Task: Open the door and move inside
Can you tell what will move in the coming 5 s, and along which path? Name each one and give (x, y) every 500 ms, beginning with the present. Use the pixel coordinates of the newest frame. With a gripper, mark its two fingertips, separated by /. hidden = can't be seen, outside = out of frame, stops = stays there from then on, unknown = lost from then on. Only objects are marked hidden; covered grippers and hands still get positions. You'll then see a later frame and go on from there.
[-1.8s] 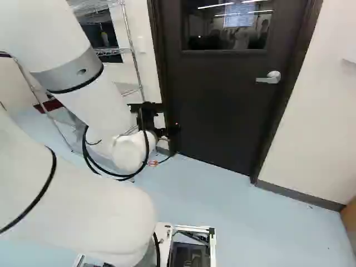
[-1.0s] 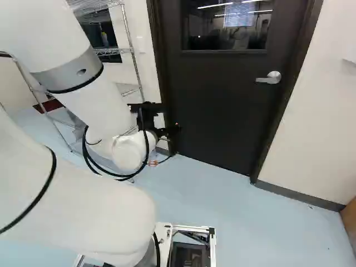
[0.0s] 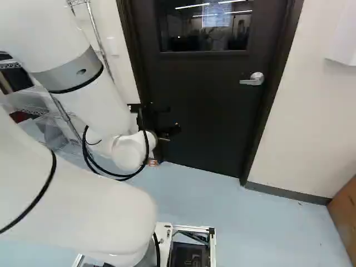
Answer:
dark door with window and silver lever handle: (205, 81) (182, 82) (160, 84) (144, 86) (141, 87) stops
black robot gripper: (180, 127)/(176, 126) (180, 127)/(176, 126) (180, 127)/(176, 126) (180, 127)/(176, 126) (180, 127)/(176, 126) (182, 123)/(178, 122) (186, 115)/(182, 114) (193, 105)/(188, 104) (198, 96)/(194, 95) (203, 86)/(198, 85) (205, 78)/(201, 77)

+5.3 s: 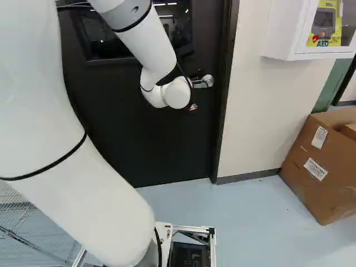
black robot gripper: (205, 74)/(201, 73) (205, 73)/(201, 73) (204, 74)/(200, 74) (203, 80)/(199, 80) (202, 86)/(198, 86) (201, 92)/(197, 92) (201, 97)/(198, 97) (202, 100)/(198, 100) (202, 100)/(198, 100) (202, 97)/(198, 97) (202, 92)/(198, 92)

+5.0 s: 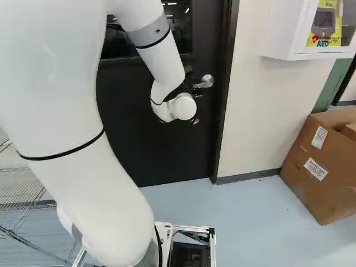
black robot gripper: (202, 92)/(198, 92) (202, 85)/(199, 85) (205, 78)/(201, 78) (206, 74)/(202, 74) (206, 77)/(202, 77) (206, 83)/(202, 83) (206, 89)/(203, 89) (207, 95)/(203, 95) (208, 100)/(204, 100) stops

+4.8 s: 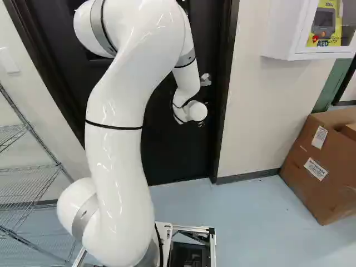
dark door with window and silver lever handle: (140, 86) (139, 85) (137, 84) (135, 83) (132, 82) stops
black robot gripper: (209, 101)/(205, 101) (207, 98)/(203, 98) (203, 97)/(200, 97) (199, 95)/(196, 95) (196, 95)/(192, 95) (194, 95)/(191, 95) (193, 95)/(189, 95) (191, 95)/(188, 95) (189, 96)/(185, 96) (185, 98)/(182, 98) (182, 100)/(179, 100)

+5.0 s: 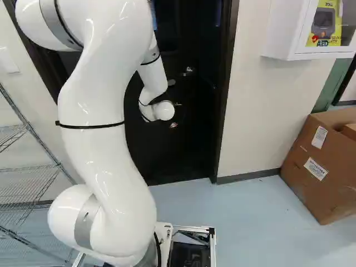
dark door with window and silver lever handle: (130, 81) (130, 81) (130, 81) (130, 81) (130, 81) (130, 81) (129, 82) (126, 85) (123, 88) (119, 91) (113, 94)
black robot gripper: (182, 100)/(179, 100) (180, 105)/(176, 104) (181, 112)/(176, 111) (179, 117)/(174, 116) (177, 123)/(172, 121) (175, 127)/(171, 125) stops

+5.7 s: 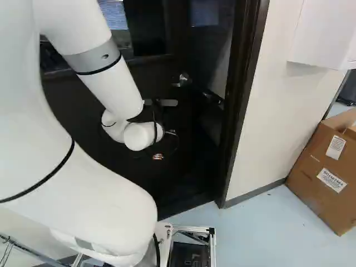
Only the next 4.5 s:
dark door with window and silver lever handle: (106, 98) (106, 98) (106, 98) (106, 98) (105, 98) (103, 98) (101, 97) (97, 96) (93, 95) (90, 95)
black robot gripper: (175, 127)/(171, 125) (173, 124)/(169, 123) (171, 122)/(167, 120) (169, 119)/(165, 118) (165, 117)/(161, 116) (161, 114)/(157, 113) (157, 112)/(153, 111) (152, 111)/(148, 110) (146, 110)/(143, 109) (143, 109)/(139, 108)

